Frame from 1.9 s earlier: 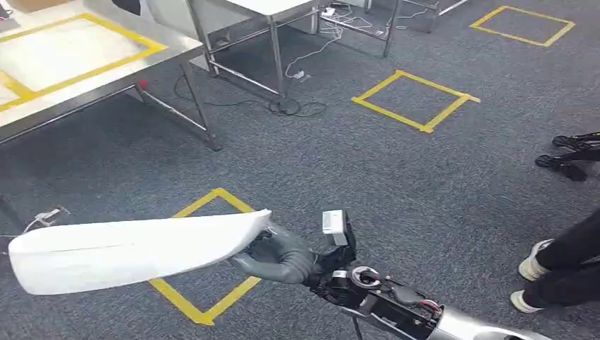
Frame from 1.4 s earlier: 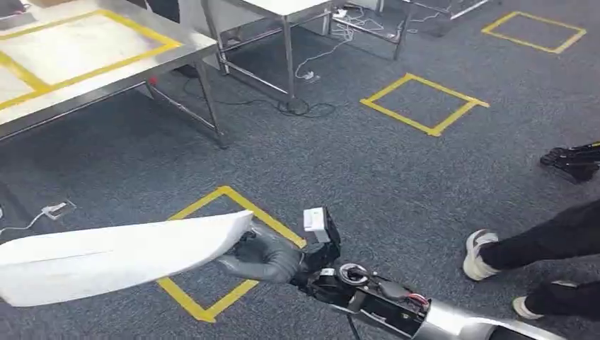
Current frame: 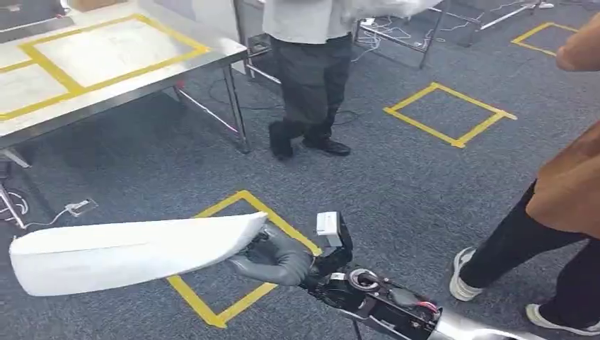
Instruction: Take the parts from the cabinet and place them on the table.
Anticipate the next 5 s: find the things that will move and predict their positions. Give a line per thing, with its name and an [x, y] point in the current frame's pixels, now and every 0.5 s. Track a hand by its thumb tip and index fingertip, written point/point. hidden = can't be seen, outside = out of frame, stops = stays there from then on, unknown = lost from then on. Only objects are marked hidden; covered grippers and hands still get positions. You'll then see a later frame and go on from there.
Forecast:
white plastic mirror cover: [129, 253] [111, 262] [125, 259] [111, 265] [123, 259] [113, 262] [119, 257] [114, 258] [115, 255] [120, 251] [121, 252]
five-fingered robot hand: [226, 260]/[240, 238] [213, 266]/[227, 242] [224, 264]/[238, 241] [213, 267]/[227, 243] [224, 264]/[238, 241] [215, 265]/[229, 241] [221, 262]/[235, 238] [217, 262]/[231, 239] [217, 261]/[231, 238] [222, 259]/[236, 236] [223, 260]/[237, 237]

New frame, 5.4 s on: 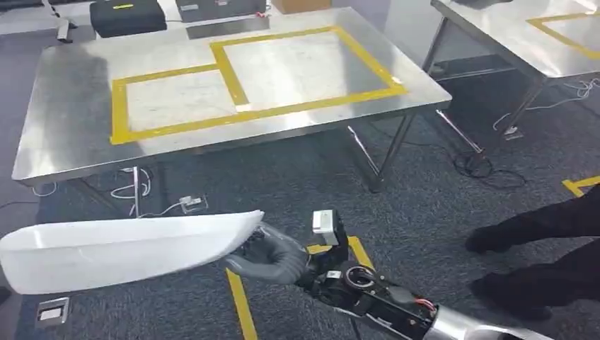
white plastic mirror cover: [120, 251] [118, 257] [127, 252] [129, 253] [126, 249] [120, 255] [131, 253] [116, 257] [119, 244] [97, 232] [120, 201]
five-fingered robot hand: [223, 259]/[237, 237] [219, 261]/[233, 238] [227, 259]/[241, 237] [226, 260]/[240, 238] [225, 258]/[239, 236] [220, 261]/[234, 238] [227, 260]/[241, 237] [217, 259]/[231, 237] [213, 250]/[227, 228] [187, 238]/[202, 216] [184, 212]/[202, 196]

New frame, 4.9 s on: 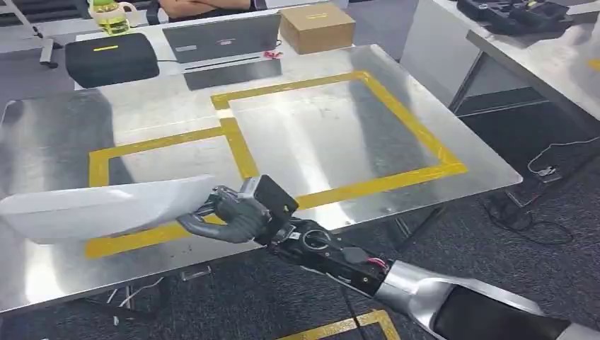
white plastic mirror cover: [106, 209] [177, 171] [215, 168] [228, 169] [230, 165] [226, 172] [221, 171] [217, 172] stops
five-fingered robot hand: [177, 219]/[194, 200] [214, 187]/[233, 178] [251, 186]/[262, 172] [264, 194]/[269, 173] [261, 204]/[279, 163] [254, 210]/[270, 164] [240, 219]/[248, 173] [225, 231]/[224, 185] [220, 232]/[213, 183] [222, 227]/[209, 173] [225, 222]/[205, 162]

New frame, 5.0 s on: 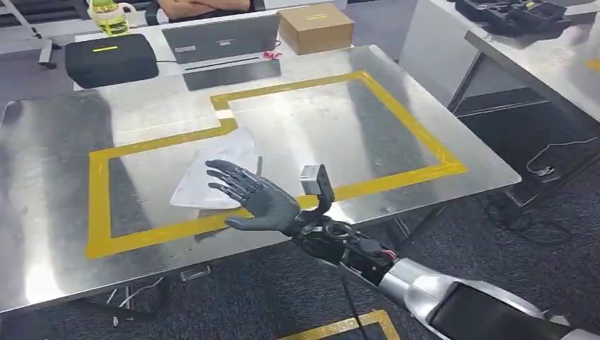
white plastic mirror cover: [216, 172] [218, 172] [218, 175] [222, 173] [201, 177] [173, 183] [144, 190] [107, 204] [71, 217] hidden hidden
five-fingered robot hand: [225, 222]/[205, 162] [236, 265]/[184, 189] [289, 274]/[178, 221] [300, 272]/[175, 230] [306, 268]/[177, 234] [312, 264]/[180, 237] [314, 266]/[183, 239] [299, 293]/[186, 240] [284, 320]/[188, 240] [306, 291]/[197, 232] [329, 261]/[206, 223]

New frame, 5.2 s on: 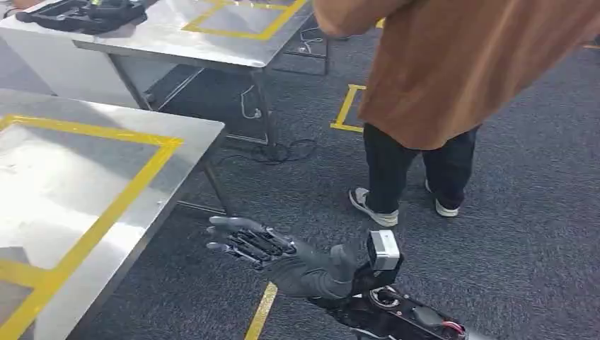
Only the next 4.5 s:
five-fingered robot hand: [337, 249]/[209, 220] [349, 243]/[222, 211] [362, 243]/[237, 207] [370, 245]/[244, 208] [375, 247]/[247, 209] [373, 245]/[245, 207] [371, 243]/[243, 205] [364, 241]/[237, 205] [363, 239]/[236, 204] [360, 239]/[232, 205]

